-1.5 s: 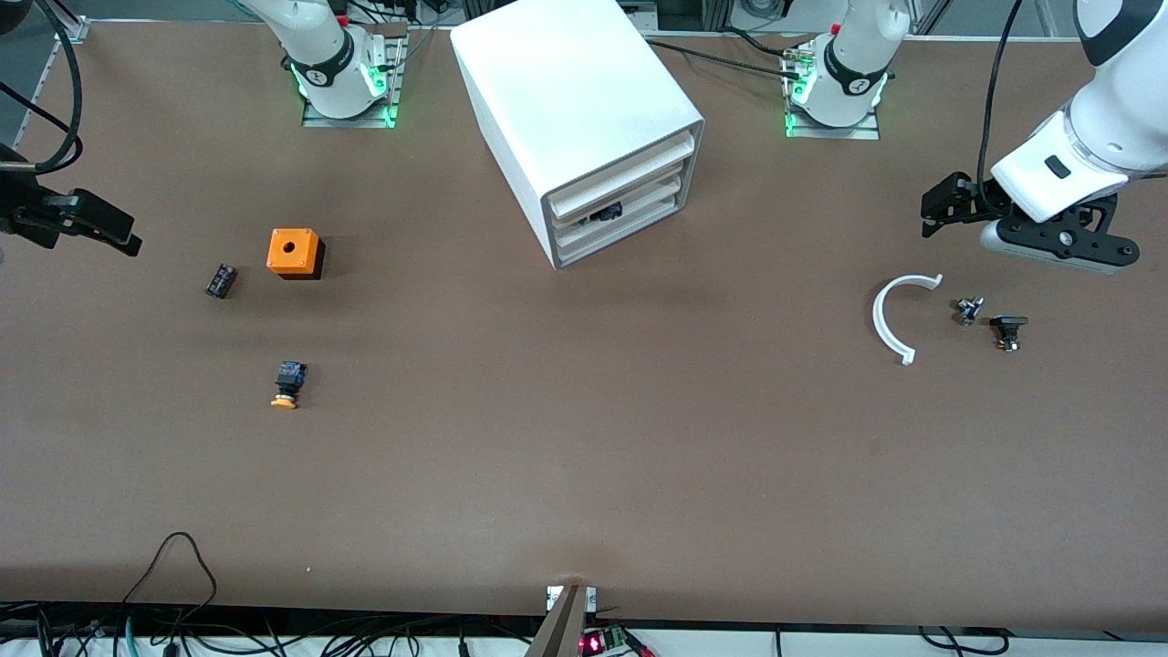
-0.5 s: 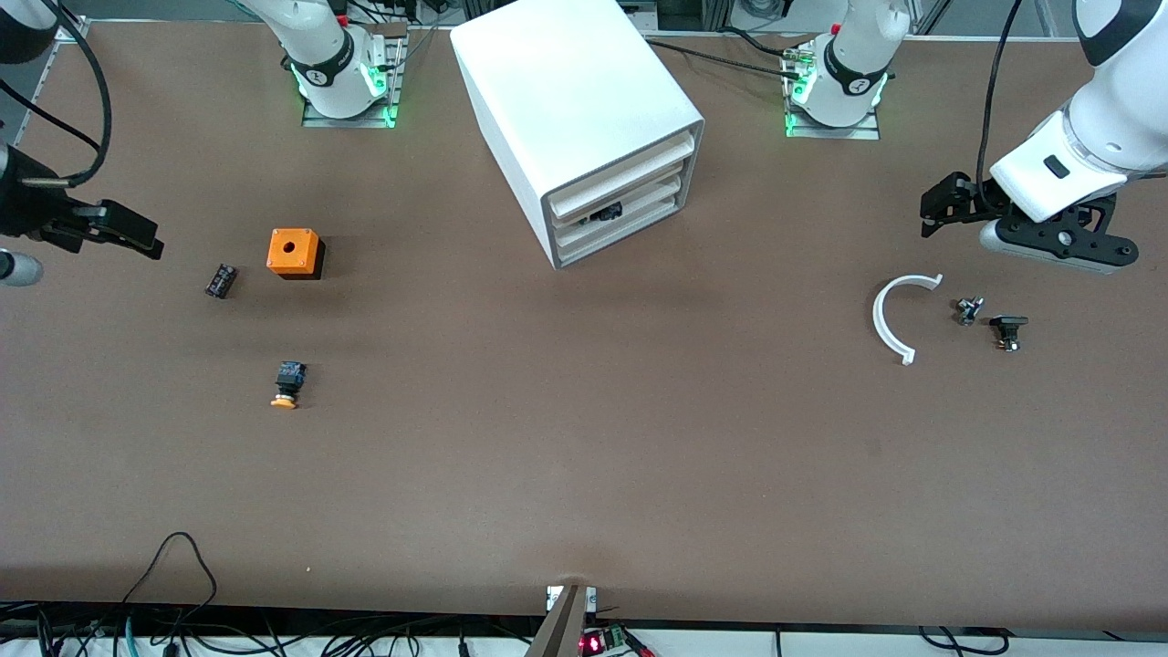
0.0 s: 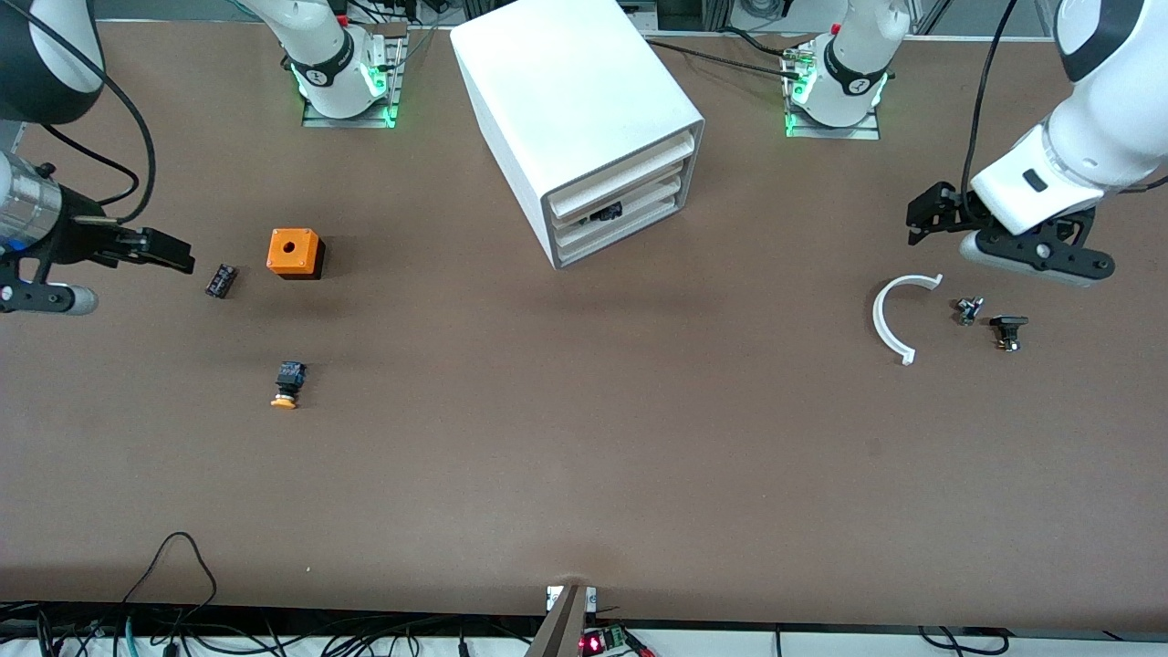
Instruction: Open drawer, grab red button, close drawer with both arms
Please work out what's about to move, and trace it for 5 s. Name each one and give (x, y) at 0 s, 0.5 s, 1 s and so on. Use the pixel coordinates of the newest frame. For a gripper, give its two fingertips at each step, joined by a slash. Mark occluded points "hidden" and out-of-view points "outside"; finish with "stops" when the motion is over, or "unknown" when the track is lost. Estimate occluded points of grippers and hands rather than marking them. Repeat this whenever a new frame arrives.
white drawer: (595, 153) (595, 153) (595, 153) (595, 153) (595, 153) (595, 153) (595, 153) (595, 153) (595, 153) (599, 162) (627, 209)
red push button: hidden hidden hidden hidden hidden hidden hidden hidden hidden (608, 203) (635, 246)
robot's left gripper: (910, 240)/(980, 257) (824, 238)/(879, 260) (715, 183)/(757, 214) (668, 201)/(690, 238) (652, 199)/(659, 234) (651, 190)/(653, 215) (646, 174)/(648, 197) (637, 170)/(639, 188) (636, 173)/(637, 178) (641, 185)/(641, 190) (675, 238)/(676, 244)
robot's right gripper: (121, 261)/(189, 267) (174, 275)/(237, 285) (222, 278)/(283, 296) (277, 275)/(333, 301) (331, 281)/(383, 314) (353, 292)/(401, 329) (390, 300)/(431, 341) (421, 306)/(453, 354) (447, 321)/(474, 372) (482, 326)/(502, 379) (537, 336)/(551, 390)

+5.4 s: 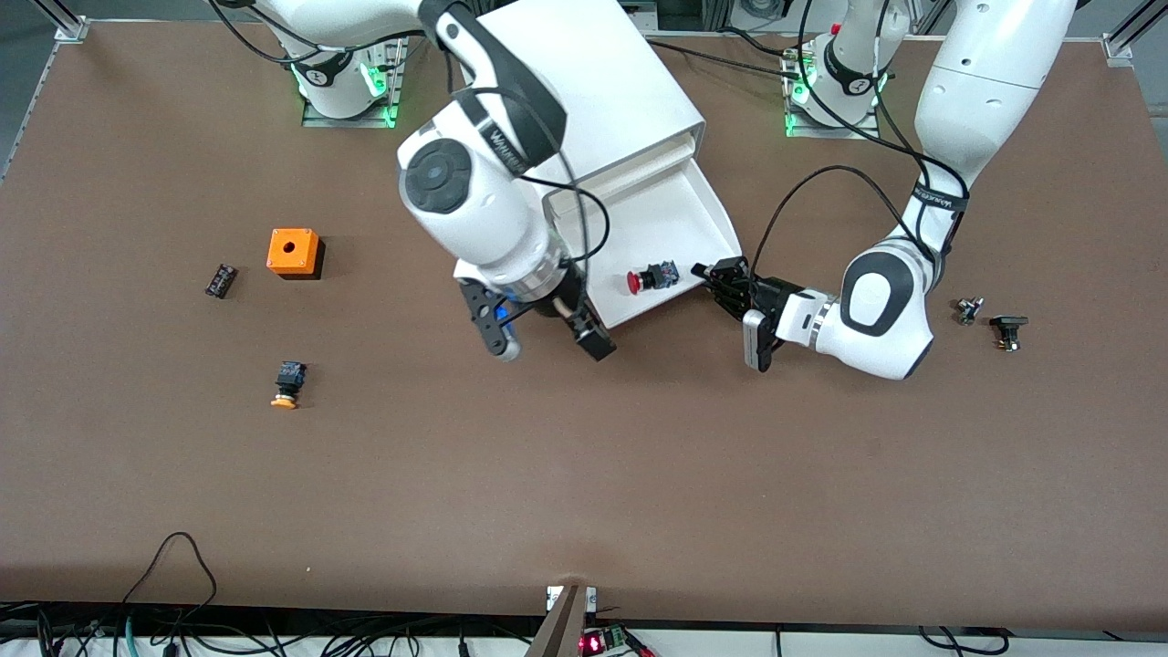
white drawer: (644, 237) (646, 239) (646, 239) (646, 239) (646, 239) (646, 239) (646, 239) (642, 233) (632, 216) (615, 187) (599, 162)
red push button: (653, 277) (655, 279) (654, 281) (654, 282) (639, 287) (570, 307) (474, 340) (378, 367) (342, 374) (328, 383) (337, 385)
robot's left gripper: (691, 269)/(692, 276) (711, 266)/(717, 295) (742, 247)/(762, 276) (766, 239)/(808, 263) (775, 255)/(836, 276) (798, 308)/(863, 326) (752, 342)/(813, 340) (673, 335)/(723, 318) (635, 305)/(680, 282) (610, 271)/(656, 251) (590, 242)/(636, 226)
robot's right gripper: (580, 303)/(607, 349) (612, 264)/(647, 303) (634, 265)/(664, 305) (642, 273)/(662, 302) (644, 278)/(656, 296) (577, 295)/(595, 311) (460, 339)/(485, 343) (352, 372)/(375, 369) (326, 382)/(347, 377) (319, 387)/(339, 384) (320, 393)/(347, 390)

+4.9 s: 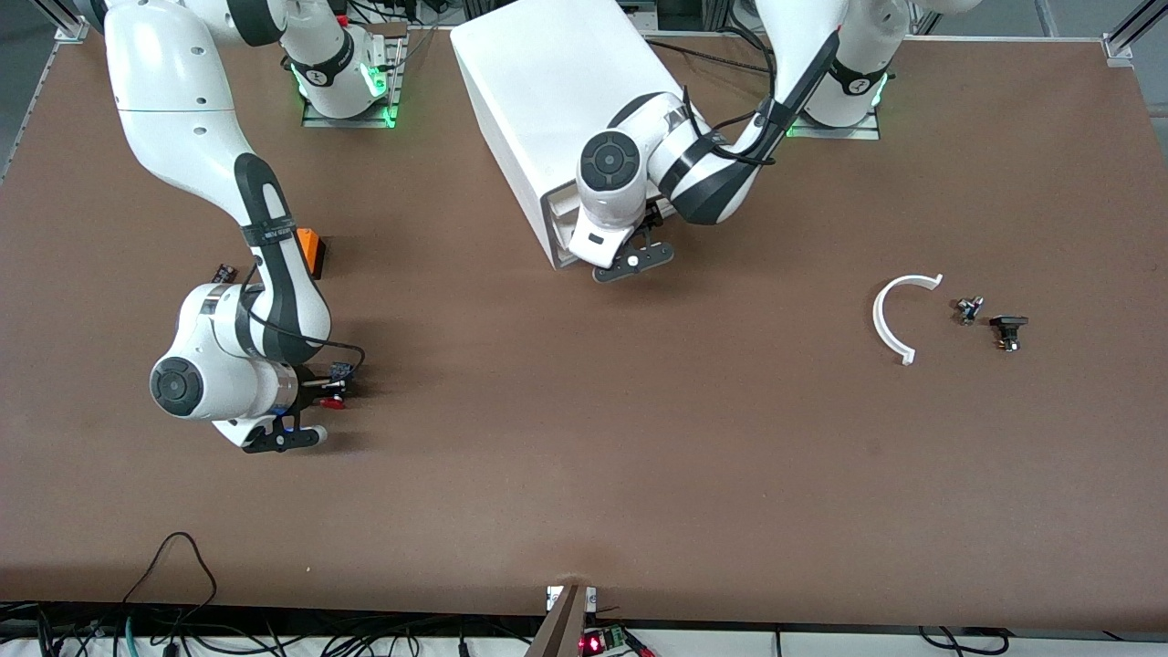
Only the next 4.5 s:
robot's left gripper: (593, 248)/(639, 231) (588, 231)/(635, 216) (589, 229)/(636, 215) (587, 227)/(634, 213) (608, 231)/(659, 220) (681, 266)/(740, 263) (808, 294)/(875, 309) (872, 282)/(941, 293) (910, 240)/(980, 251) (911, 217)/(981, 229)
robot's right gripper: (324, 389)/(345, 387) (299, 400)/(347, 393) (224, 371)/(282, 367) (162, 306)/(228, 307) (141, 247)/(209, 255) (123, 224)/(194, 231) (110, 206)/(186, 213) (108, 213)/(185, 217) stops

